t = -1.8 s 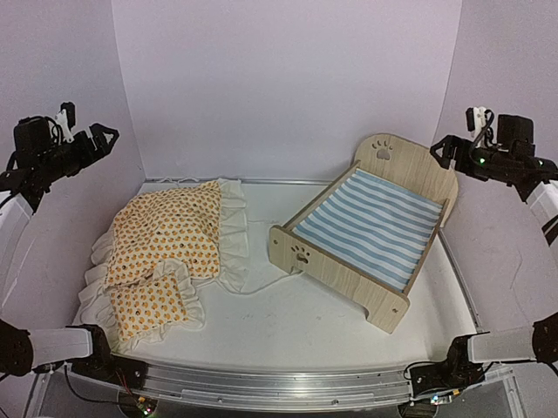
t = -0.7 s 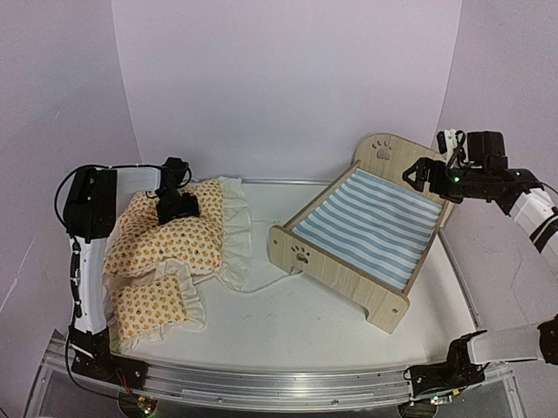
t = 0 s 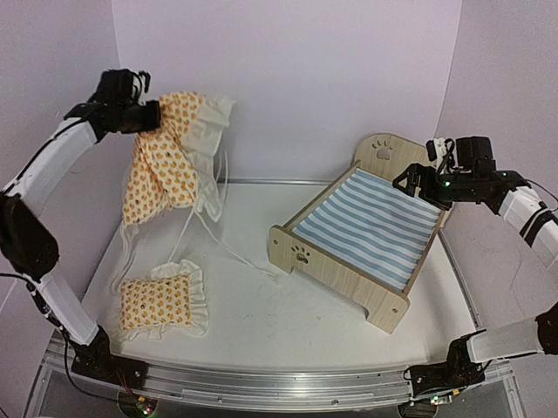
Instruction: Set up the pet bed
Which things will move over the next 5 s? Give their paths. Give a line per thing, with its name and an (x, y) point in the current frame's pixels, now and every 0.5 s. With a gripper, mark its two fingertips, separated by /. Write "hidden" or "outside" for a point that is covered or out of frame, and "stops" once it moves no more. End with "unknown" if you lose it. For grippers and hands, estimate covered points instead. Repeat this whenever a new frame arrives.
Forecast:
large duck-print ruffled cushion with ties: (174, 159) (140, 96) (196, 195) (232, 249) (231, 235) (231, 232) (245, 239) (272, 257) (319, 227) (349, 208) (356, 213)
robot's left gripper: (158, 118)/(159, 118) (130, 31)/(131, 31) (233, 215)/(234, 216) (227, 187)/(228, 187) (225, 171)/(225, 171) (225, 182)/(225, 183) (198, 176)/(211, 199) (156, 165)/(169, 195) (195, 178)/(212, 197) (224, 201)/(244, 207) (231, 190)/(251, 194)
robot's right gripper: (394, 183)/(419, 194) (383, 181)/(406, 193) (358, 155)/(376, 164) (304, 195)/(326, 211) (290, 176)/(303, 208) (271, 151)/(275, 182) (234, 151)/(235, 152) (269, 162)/(270, 162) (363, 149)/(364, 148) (402, 134)/(403, 134) (420, 164)/(421, 165)

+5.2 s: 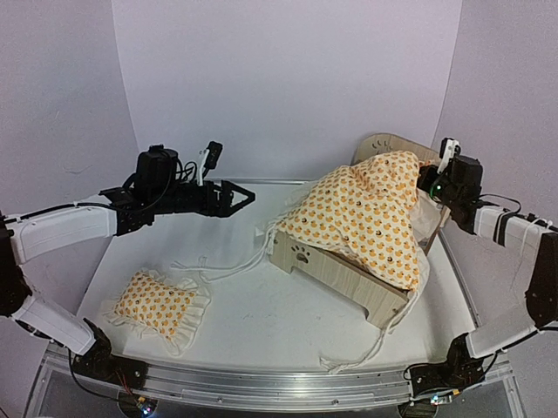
large duck-print ruffled cushion with ties: (359, 218) (357, 222) (360, 222) (362, 218) (367, 221) (371, 223) (372, 223) (372, 223) (374, 221) (371, 222) (368, 222)
robot's left gripper: (233, 195)/(254, 197) (240, 199)/(260, 198) (249, 205)/(269, 203) (250, 204)/(269, 201) (247, 200)/(267, 197) (269, 234)/(291, 226) (289, 255)/(313, 237) (287, 251)/(312, 233) (284, 242)/(301, 230) (276, 232)/(304, 224) (278, 231)/(296, 225)
robot's right gripper: (423, 169)/(424, 170) (417, 183)/(418, 184) (418, 180)/(419, 180) (424, 160)/(424, 160) (429, 182)/(458, 182) (455, 175)/(480, 188) (464, 180)/(492, 193) (454, 214)/(477, 233) (464, 183)/(486, 205) (450, 173)/(467, 199) (326, 236)/(348, 229)

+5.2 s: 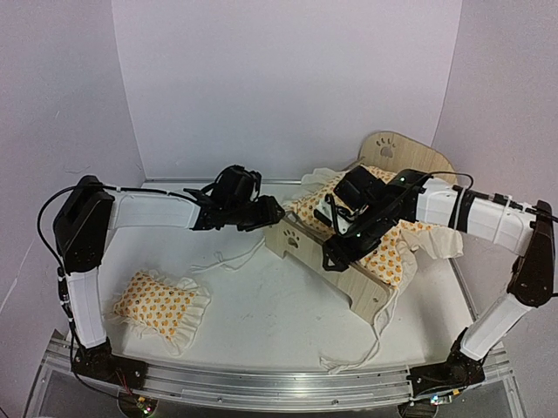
large duck-print ruffled cushion with ties: (367, 222) (362, 224) (347, 219) (331, 213) stops
wooden pet bed with striped base: (362, 225) (356, 224) (346, 220) (337, 215) stops
robot's left gripper: (267, 220)/(283, 214) (226, 199)/(255, 199) (201, 220)/(230, 220) (224, 238)/(247, 243) (236, 260)/(254, 262) (235, 263)/(250, 264) (238, 270)/(251, 273) (269, 288)/(286, 297) (271, 290)/(287, 282) (290, 316)/(296, 304) (296, 312)/(300, 296)
robot's right gripper: (326, 268)/(345, 255) (309, 261)/(312, 260) (243, 224)/(261, 224) (309, 221)/(330, 210) (293, 304)/(303, 298) (279, 292)/(288, 288) (283, 290)/(283, 289) (298, 264)/(298, 264) (307, 268)/(308, 268) (313, 270)/(313, 270) (313, 270)/(313, 270)

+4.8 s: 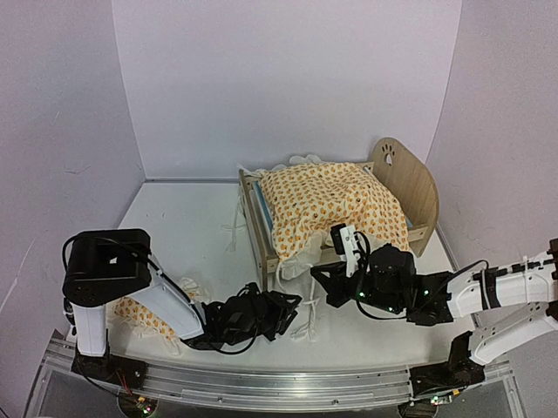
robot's left gripper: (295, 312)/(299, 299) (299, 307)/(301, 296) (300, 252)/(301, 252) (286, 197)/(287, 197) (279, 178)/(280, 179) (271, 162)/(271, 163) (255, 160)/(256, 161) (271, 167)/(272, 168) (278, 142)/(278, 143) (275, 186)/(275, 187) (265, 201)/(266, 202)
robot's right gripper: (313, 270)/(313, 270) (313, 270)/(313, 270) (324, 267)/(324, 267) (329, 249)/(329, 249) (338, 241)/(338, 241) (354, 209)/(354, 209) (350, 208)/(350, 208) (347, 209)/(347, 209) (347, 209)/(347, 209) (346, 210)/(346, 210) (338, 219)/(338, 219)

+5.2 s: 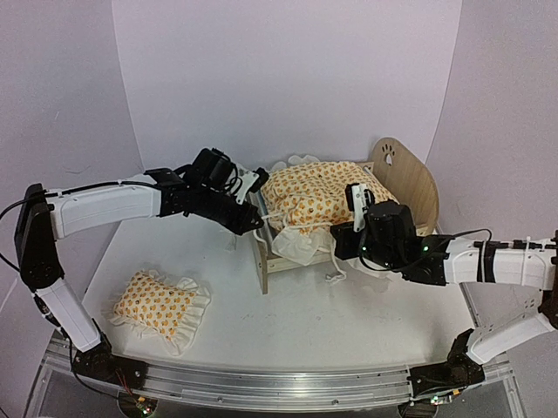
robot's left gripper: (261, 225)/(261, 225) (260, 228)/(263, 230) (265, 224)/(269, 225) (224, 228)/(251, 222) (239, 230)/(259, 220) (249, 230)/(261, 223) stops
robot's right gripper: (333, 228)/(333, 228) (324, 231)/(324, 231) (324, 231)/(324, 231) (324, 231)/(324, 231) (323, 229)/(323, 229) (317, 239)/(317, 239) (318, 242)/(318, 242) (332, 195)/(332, 195) (326, 195)/(326, 195) (308, 238)/(334, 227) (293, 291)/(298, 286)

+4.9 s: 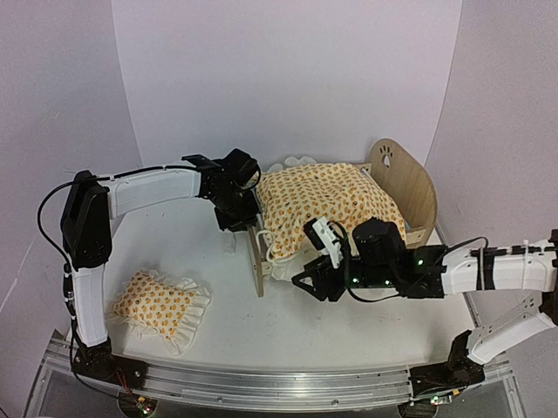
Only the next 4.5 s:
robot's left gripper: (248, 229)/(256, 225) (246, 224)/(254, 220) (244, 220)/(252, 217) (244, 220)/(251, 217) (242, 227)/(249, 225) (240, 222)/(247, 220) (243, 217)/(249, 216) (222, 214)/(248, 214) (194, 244)/(223, 241) (202, 245)/(224, 244)
robot's right gripper: (294, 279)/(306, 269) (273, 291)/(276, 289) (265, 293)/(281, 280) (268, 295)/(269, 294) (267, 318)/(268, 317) (262, 305)/(262, 305) (270, 326)/(271, 325) (278, 300)/(296, 288) (288, 287)/(294, 284) (257, 276)/(258, 276)

